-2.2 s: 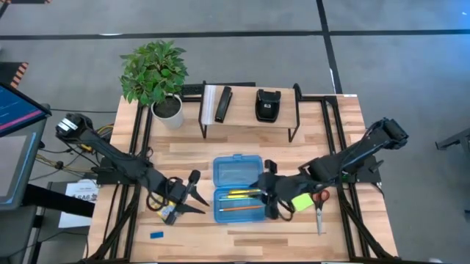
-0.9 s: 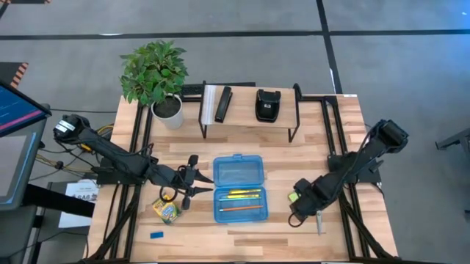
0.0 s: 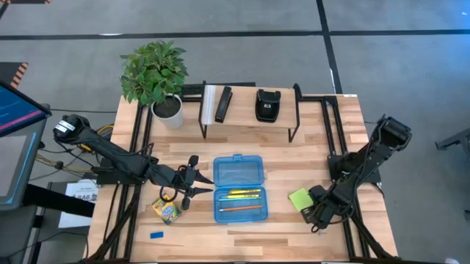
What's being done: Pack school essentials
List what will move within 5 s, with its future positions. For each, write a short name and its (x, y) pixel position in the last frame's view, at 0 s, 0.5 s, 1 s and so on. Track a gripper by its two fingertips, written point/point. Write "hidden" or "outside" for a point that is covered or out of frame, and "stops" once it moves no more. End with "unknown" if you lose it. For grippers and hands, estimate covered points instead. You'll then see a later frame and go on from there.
red-handled scissors: (319, 207) (317, 205) (300, 203) (273, 199) (246, 196) (239, 199) (237, 205) stops
robot's left gripper: (213, 184)/(213, 190) (213, 184)/(213, 189) (213, 184)/(213, 189) (212, 191)/(211, 196) (201, 201)/(198, 207) (192, 191)/(190, 197) (193, 190)/(190, 196) (192, 189)/(190, 195) (193, 189)/(191, 195) (189, 193)/(188, 198) (185, 198)/(184, 203)
robot's right gripper: (315, 218)/(325, 214) (319, 216)/(322, 215) (312, 208)/(314, 207) (286, 199)/(287, 198) (252, 200)/(253, 197) (246, 204)/(246, 201) (247, 207)/(247, 202) (257, 201)/(257, 192) (268, 197)/(270, 189) (258, 201)/(259, 193) (252, 194)/(252, 186)

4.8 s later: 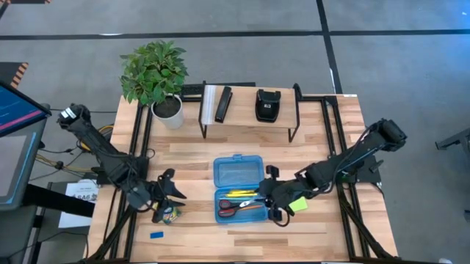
robot's left gripper: (186, 199)/(185, 204) (182, 200)/(181, 205) (170, 218)/(170, 220) (155, 234)/(155, 242) (153, 226)/(154, 236) (156, 228)/(157, 239) (156, 229)/(157, 239) (155, 232)/(155, 233) (159, 227)/(159, 227) (170, 215)/(170, 215) (191, 205)/(191, 205)
robot's right gripper: (254, 199)/(254, 191) (248, 190)/(247, 182) (247, 189)/(246, 181) (246, 190)/(245, 181) (245, 189)/(244, 181) (244, 189)/(243, 181) (243, 189)/(243, 181) (243, 189)/(242, 181) (242, 189)/(242, 181) (242, 189)/(242, 181) (245, 185)/(244, 176)

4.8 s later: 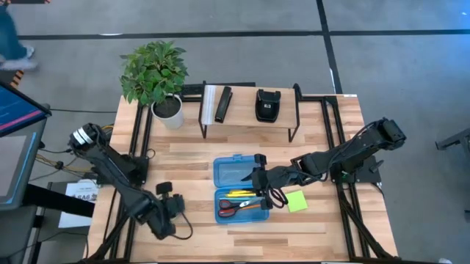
yellow crayon box: hidden hidden (167, 209) (167, 209) hidden hidden hidden (167, 209) (173, 205) (187, 196) (193, 193)
robot's left gripper: (178, 209)/(178, 209) (216, 199)/(216, 199) (226, 202)/(225, 203) (218, 189)/(217, 197) (188, 194)/(188, 202) (157, 209)/(158, 213) (153, 216)/(154, 217) (156, 218)/(156, 218) (167, 209)/(167, 209) (179, 201)/(179, 201) (183, 200)/(183, 200)
robot's right gripper: (242, 189)/(242, 180) (252, 172)/(252, 163) (253, 172)/(254, 163) (253, 173)/(254, 164) (241, 180)/(242, 172) (215, 186)/(214, 178) (199, 196)/(198, 188) (194, 195)/(193, 193) (194, 191)/(194, 190) (200, 192)/(200, 191) (206, 190)/(206, 190)

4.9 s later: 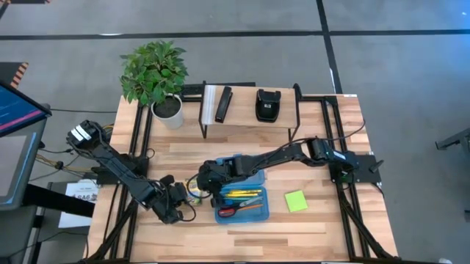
yellow crayon box: (192, 193) (193, 192) (194, 191) (197, 191) (201, 193) (203, 194) (210, 197) (218, 201) (224, 203) stops
robot's left gripper: (184, 200)/(184, 200) (181, 197)/(181, 198) (186, 195)/(186, 195) (189, 194)/(189, 194) (192, 197)/(192, 197) (197, 199)/(197, 200) (208, 204)/(208, 204) (220, 207)/(220, 207) (221, 206)/(221, 206) (209, 203)/(209, 204) (207, 201)/(207, 204)
robot's right gripper: (204, 190)/(204, 190) (207, 190)/(207, 190) (208, 190)/(208, 190) (206, 191)/(206, 190) (207, 190)/(207, 190) (208, 189)/(208, 189) (216, 192)/(216, 192) (230, 192)/(230, 191) (233, 189)/(233, 189) (236, 192)/(236, 192) (237, 190)/(237, 190)

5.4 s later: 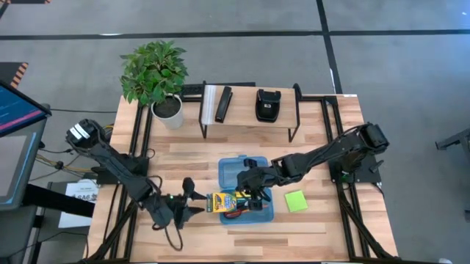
yellow crayon box: (226, 202) (226, 202) (226, 202) (227, 202) (227, 202) (231, 203) (237, 202) stops
robot's left gripper: (207, 199)/(204, 209) (209, 205)/(204, 211) (212, 199)/(208, 203) (218, 199)/(213, 203) (217, 201)/(215, 202) (220, 202)/(219, 203) (228, 202)/(227, 203) (231, 202)/(230, 204) stops

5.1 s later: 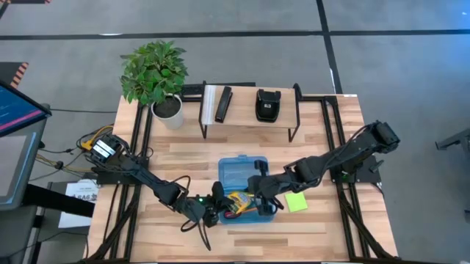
robot's left gripper: (234, 202)/(232, 205) (238, 206)/(237, 208) (242, 203)/(242, 204) (240, 202)/(237, 206) (235, 203)/(230, 207) (229, 202)/(224, 206) (224, 195)/(220, 202) (218, 192)/(216, 202) (210, 177)/(210, 188) (211, 172)/(211, 183) (210, 172)/(210, 183)
robot's right gripper: (245, 192)/(245, 192) (258, 185)/(258, 184) (262, 183)/(262, 182) (260, 184)/(260, 183) (260, 184)/(260, 182) (259, 184)/(260, 182) (259, 184)/(259, 182) (257, 183)/(257, 181) (255, 179)/(255, 177) (252, 179)/(252, 177) (252, 181)/(252, 180)

